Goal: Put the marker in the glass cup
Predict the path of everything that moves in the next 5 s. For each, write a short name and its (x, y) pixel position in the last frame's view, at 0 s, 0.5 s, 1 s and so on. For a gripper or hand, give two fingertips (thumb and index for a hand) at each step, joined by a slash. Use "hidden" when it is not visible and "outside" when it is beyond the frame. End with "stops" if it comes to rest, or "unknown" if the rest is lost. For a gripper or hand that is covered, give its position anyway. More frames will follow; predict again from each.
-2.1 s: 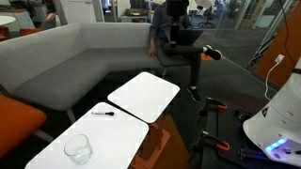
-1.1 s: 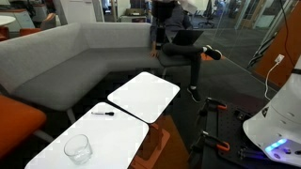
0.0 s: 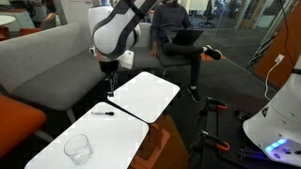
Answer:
black and white marker: (103, 114) (103, 114) (103, 114) (103, 114) (103, 114) (103, 113) (98, 106) (85, 99) (75, 110) (71, 124) (85, 135)
gripper: (114, 85)/(112, 95) (107, 95)/(104, 107) (104, 101)/(101, 113) (100, 105)/(96, 116) (100, 106)/(96, 115) (102, 111)/(101, 114) (96, 106)/(96, 107) (83, 99)/(84, 100) (72, 109)/(73, 110) (67, 124)/(69, 124) (82, 137)/(85, 136)

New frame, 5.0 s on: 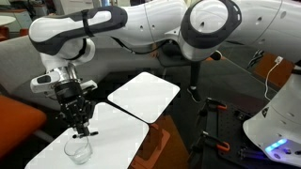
black and white marker: (85, 135) (95, 138) (84, 136) (84, 137) (84, 136) (83, 135) (83, 135) (82, 139) (81, 144) (81, 147) (78, 150)
human hand: (159, 56)/(155, 58) (159, 56)/(155, 58) (159, 56)/(155, 58) outside outside outside (170, 49)/(168, 52) outside outside outside outside
gripper: (82, 137)/(85, 136) (93, 140)/(96, 138) (79, 140)/(83, 138) (81, 140)/(84, 138) (80, 142)/(84, 140) (80, 141)/(84, 140) (79, 136)/(83, 135) (73, 143)/(77, 142) (76, 145)/(80, 144) (77, 149)/(84, 148) (55, 147)/(78, 143)

